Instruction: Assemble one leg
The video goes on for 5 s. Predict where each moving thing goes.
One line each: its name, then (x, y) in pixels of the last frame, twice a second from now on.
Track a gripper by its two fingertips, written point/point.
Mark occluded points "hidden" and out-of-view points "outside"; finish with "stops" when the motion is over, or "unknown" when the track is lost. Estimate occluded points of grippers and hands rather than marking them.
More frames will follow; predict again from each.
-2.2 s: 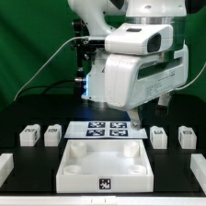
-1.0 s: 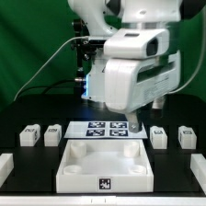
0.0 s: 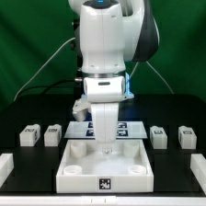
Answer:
white square tabletop: (105, 166) (105, 166) (104, 167) (107, 168) (126, 171) (145, 175) (156, 177) stops
gripper: (107, 154)/(106, 142) (106, 151)/(106, 146) (106, 149)/(106, 148) (108, 149)/(108, 148) (139, 158)/(139, 157) (149, 160)/(148, 159) (151, 161)/(150, 158) (152, 168)/(147, 153) (152, 168)/(147, 153) (151, 161)/(151, 147) (171, 134)/(187, 125)

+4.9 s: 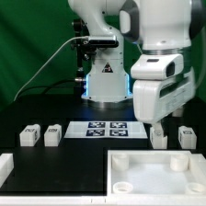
white table leg with tags: (187, 137) (187, 137) (187, 137) (187, 137) (187, 137) (188, 137) (192, 137) (191, 135) (188, 126) (185, 109) (188, 98)
gripper: (163, 137)/(176, 126) (177, 132)/(203, 125) (181, 129)/outside (174, 127)/(203, 126) (176, 131)/(204, 130) (178, 136)/(204, 135) (184, 136)/(200, 136) (186, 136)/(198, 136) (180, 128)/(193, 126) (177, 103)/(190, 101) (171, 98)/(187, 96)

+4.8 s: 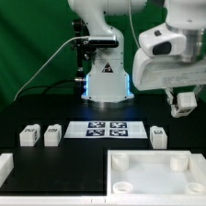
white table leg with tags: (184, 105) (191, 93) (187, 102) (201, 132) (199, 152) (196, 161) (197, 168) (198, 169) stops
gripper: (176, 103)/(190, 101) (183, 89)/(199, 87) (177, 97)/(194, 95) (191, 128)/outside (187, 147)/(204, 144) (186, 156)/(204, 152) (185, 163)/(203, 160) (186, 165)/(204, 163) (178, 167)/outside (174, 168)/outside (173, 161)/outside

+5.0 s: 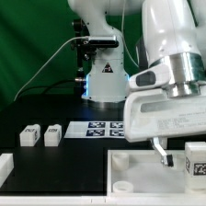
white table leg with tags: (198, 169) (198, 169) (198, 169) (200, 170) (198, 169) (194, 168) (197, 169) (199, 171) stops
gripper: (173, 161)/outside (174, 156)/outside (179, 156)/outside (185, 156)/outside (186, 154)/outside (189, 152)/(204, 154) (202, 153)/outside (182, 155)/outside (170, 158)/outside (182, 156)/outside (190, 153)/outside

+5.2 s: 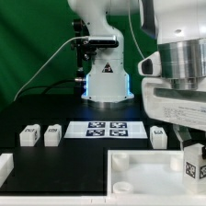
gripper: (192, 153)/outside (194, 153)/(204, 158) (178, 152)/outside (176, 161)/outside (191, 161)/outside (191, 155)/(204, 162) (192, 156)/(198, 165) (185, 152)/outside (174, 161)/outside (184, 161)/outside (191, 158)/(204, 166)

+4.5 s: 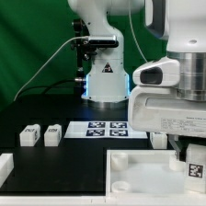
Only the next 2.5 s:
gripper: (184, 161)/outside (191, 158)/(204, 166) (194, 158)/(195, 167) (193, 154)/(196, 174) (202, 146)/outside (204, 144)/outside

